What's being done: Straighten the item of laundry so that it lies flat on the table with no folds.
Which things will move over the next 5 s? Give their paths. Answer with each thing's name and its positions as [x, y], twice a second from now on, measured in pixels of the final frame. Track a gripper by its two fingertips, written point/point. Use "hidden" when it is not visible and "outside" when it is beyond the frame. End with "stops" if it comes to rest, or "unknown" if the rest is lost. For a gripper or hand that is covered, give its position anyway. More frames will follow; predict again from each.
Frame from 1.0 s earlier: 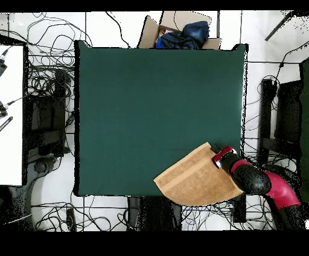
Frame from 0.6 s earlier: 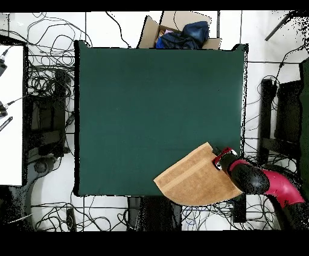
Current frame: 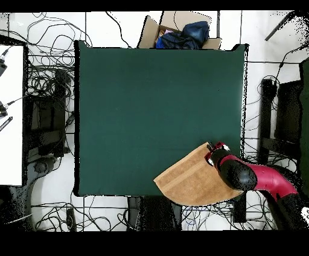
gripper: [207, 145]/[207, 145] [206, 149]/[206, 149] [204, 156]/[204, 156] [204, 155]/[204, 155] [204, 154]/[204, 154] stops

